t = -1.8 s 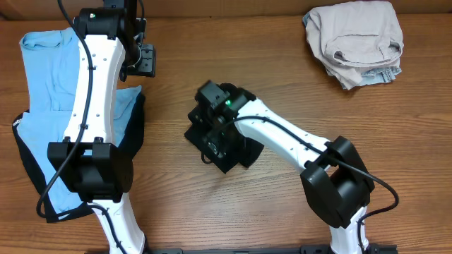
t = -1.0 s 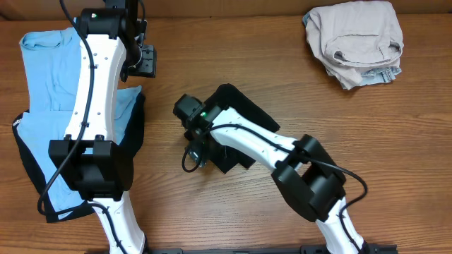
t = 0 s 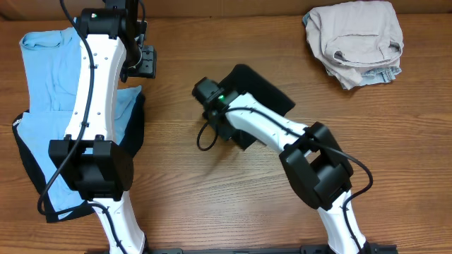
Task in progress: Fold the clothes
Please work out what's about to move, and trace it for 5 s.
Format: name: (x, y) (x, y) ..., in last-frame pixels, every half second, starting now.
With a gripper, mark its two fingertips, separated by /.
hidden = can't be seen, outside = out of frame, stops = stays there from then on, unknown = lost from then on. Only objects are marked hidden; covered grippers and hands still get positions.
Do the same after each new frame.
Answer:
black garment: (248, 105) (251, 102) (255, 99) (254, 101) (253, 102) (240, 95) (265, 71) hidden hidden (367, 35) (363, 34)
robot's right gripper: (230, 130)/(244, 119) (235, 125)/(254, 108) (227, 121)/(250, 99) (232, 132)/(256, 113) (244, 127)/(245, 126) (238, 97)/(238, 97) (263, 65)/(263, 65) outside outside (326, 40)/(360, 37) (292, 18)/(332, 13)

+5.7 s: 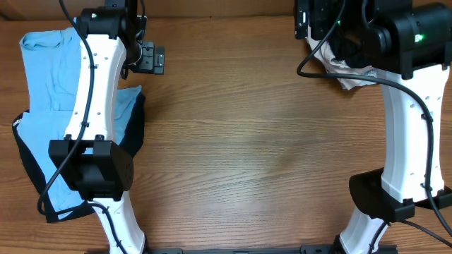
robot's right gripper: (297, 15)/(344, 9) (293, 18)/(340, 10) (272, 4)/outside (299, 47)/(346, 39) (327, 120)/(366, 121) (326, 134)/(361, 135) (324, 142)/(358, 143) stops

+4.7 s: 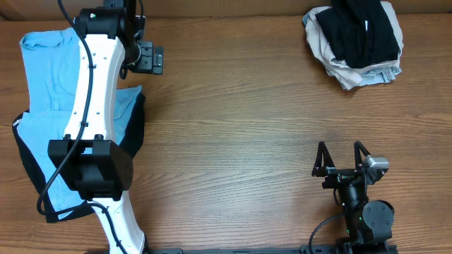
robot's left gripper: (120, 67)/(156, 68) (120, 67)/(156, 68) (124, 67)/(161, 68) (121, 56)/(161, 58) (62, 63)/(122, 65) (81, 86)/(133, 86) (110, 129)/(151, 128) (111, 146)/(149, 143) (113, 152)/(149, 147) stops

